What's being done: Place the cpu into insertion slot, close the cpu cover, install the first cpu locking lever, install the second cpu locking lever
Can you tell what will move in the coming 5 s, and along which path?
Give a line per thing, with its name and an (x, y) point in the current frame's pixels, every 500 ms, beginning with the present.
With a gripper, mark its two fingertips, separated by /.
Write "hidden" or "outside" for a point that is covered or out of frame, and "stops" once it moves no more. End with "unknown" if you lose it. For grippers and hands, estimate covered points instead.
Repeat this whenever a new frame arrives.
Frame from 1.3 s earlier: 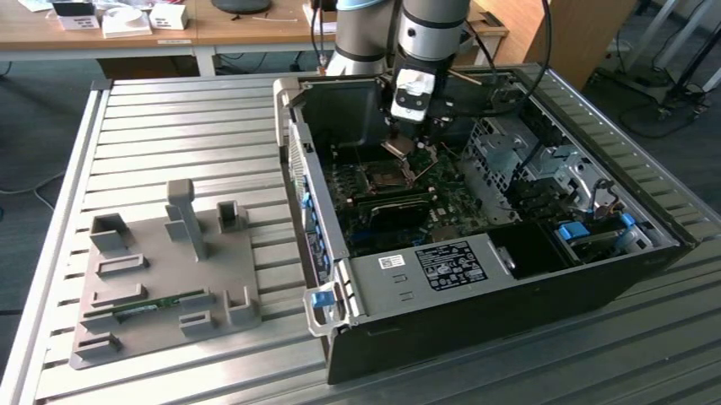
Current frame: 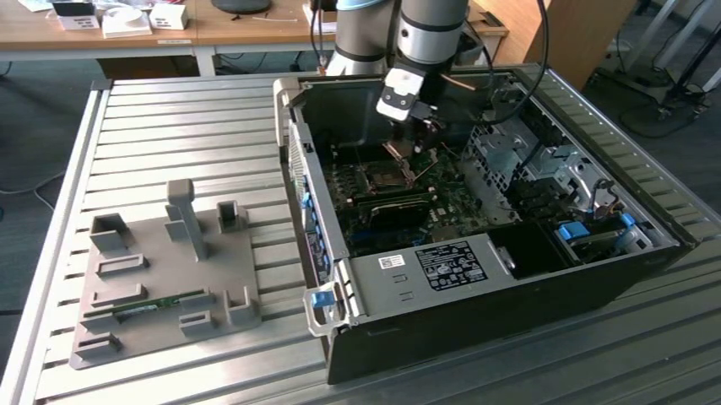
gripper: (417, 157)/(402, 140) (416, 158)/(403, 141) (416, 158)/(403, 141) (413, 159)/(401, 142) (413, 160)/(402, 142) (413, 161)/(403, 143) (414, 161)/(404, 144) (411, 165)/(401, 147) (410, 169)/(400, 151) stops

